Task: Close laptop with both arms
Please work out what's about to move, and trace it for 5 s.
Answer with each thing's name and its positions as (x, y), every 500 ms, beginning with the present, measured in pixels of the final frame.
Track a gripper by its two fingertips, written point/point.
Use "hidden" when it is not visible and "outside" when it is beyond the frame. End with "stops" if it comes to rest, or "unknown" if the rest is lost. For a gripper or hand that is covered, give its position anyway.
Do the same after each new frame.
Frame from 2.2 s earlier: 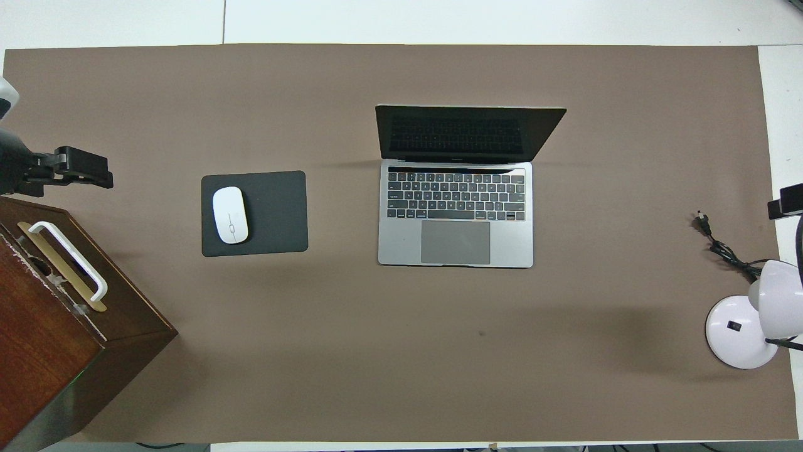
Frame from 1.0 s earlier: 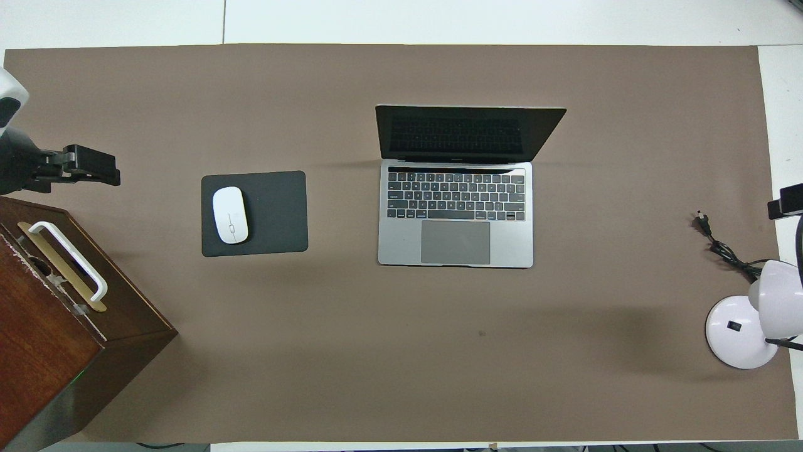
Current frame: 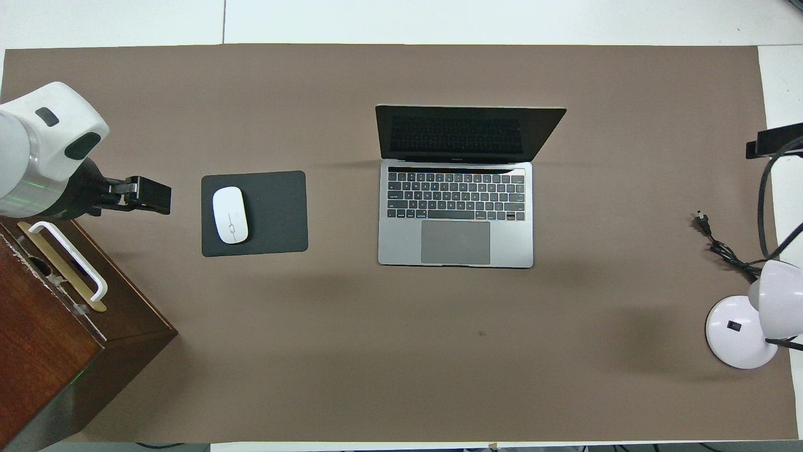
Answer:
robot's left gripper: (163, 205)/(98, 207) (172, 204)/(107, 217) (229, 208)/(187, 234) (263, 225)/(263, 226) (302, 219)/(303, 220) (342, 222)/(343, 222) (372, 239)/(372, 239) (375, 239)/(376, 240) (388, 244)/(389, 244) stops
robot's right gripper: outside/(752, 150) (776, 101)/(711, 102) (773, 71)/(709, 72) (760, 58)/(699, 59) (727, 45)/(684, 47) (664, 42)/(636, 41) (615, 46)/(614, 46) (578, 55)/(578, 55) (518, 75)/(517, 75) (494, 62)/(494, 62) (484, 61)/(484, 61)

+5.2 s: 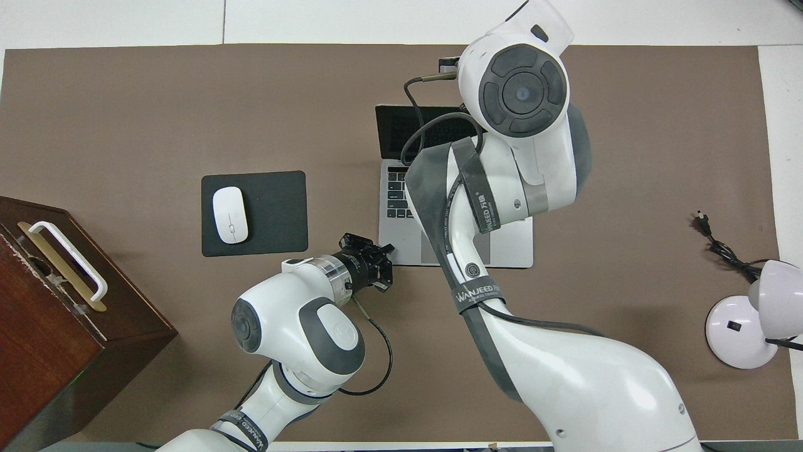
silver laptop: (460, 186) (460, 186) (460, 186) (460, 186) (460, 191) (460, 201) (459, 209) stops
robot's right gripper: (480, 63)/(479, 63) (474, 66)/(474, 66) (475, 71)/(474, 72) (468, 81)/(467, 81) (457, 107)/(456, 107) (448, 146)/(448, 146) (453, 170)/(453, 170) (461, 187)/(461, 187) (464, 195)/(463, 195) (464, 205)/(463, 205) (465, 217)/(465, 216)

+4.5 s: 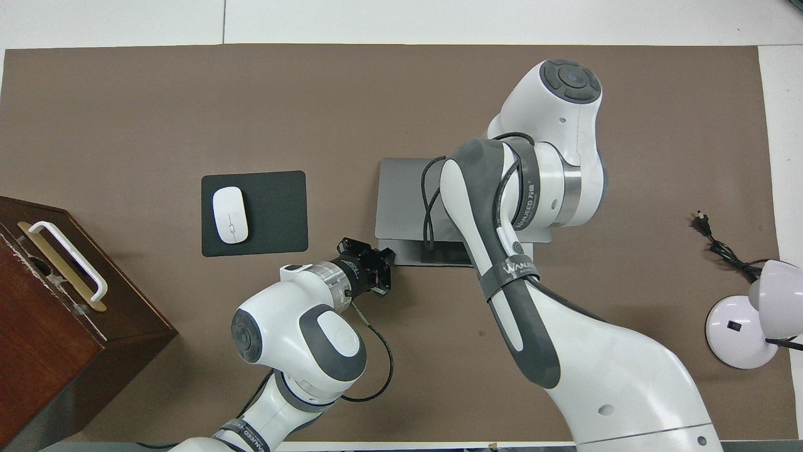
robot's right gripper: (464, 205)/(463, 205) (465, 216)/(464, 216) (468, 220)/(467, 220) (469, 221)/(468, 221) (469, 220)/(468, 220) (467, 220)/(467, 220) (464, 222)/(464, 222) (462, 223)/(462, 223) stops

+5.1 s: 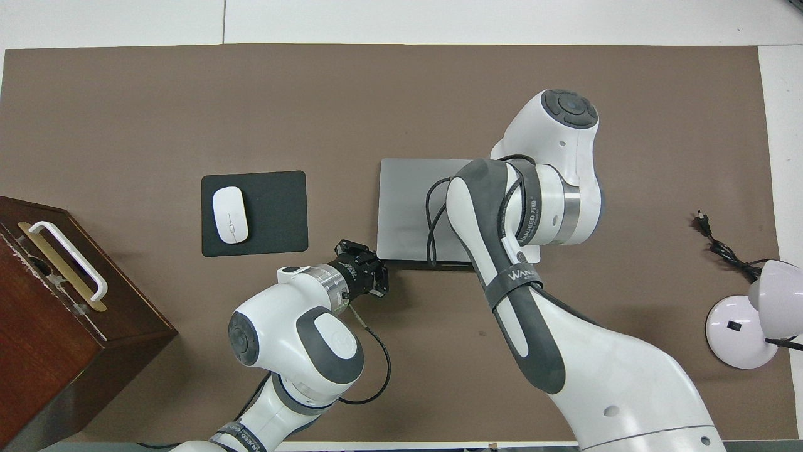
robot's left gripper: (385, 251)/(385, 251) (375, 247)/(375, 247) (361, 234)/(361, 234) (328, 212)/(329, 212) (289, 175)/(290, 175) (257, 152)/(257, 152) (240, 174)/(240, 175) (210, 185)/(204, 190) (182, 192)/(133, 215) (153, 225)/(92, 245) (152, 236)/(90, 256)
robot's right gripper: (465, 228)/(464, 228) (481, 222)/(480, 222) (520, 203)/(520, 202) (575, 186)/(575, 186) (701, 156)/(700, 156) (787, 142)/(761, 148) outside/(748, 163) outside/(802, 168) outside/(772, 169) stops

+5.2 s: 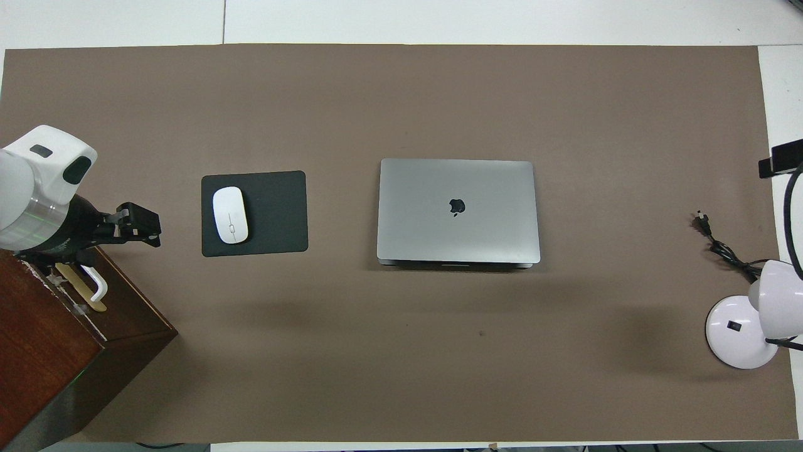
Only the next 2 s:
robot's left gripper: (152, 239)/(91, 258) (146, 223)/(85, 243) (137, 209)/(73, 227) (132, 204)/(66, 221) (133, 204)/(68, 220)
robot's right gripper: outside/(766, 169) outside/(763, 177) outside/(760, 187) outside/(750, 190) outside/(750, 192)

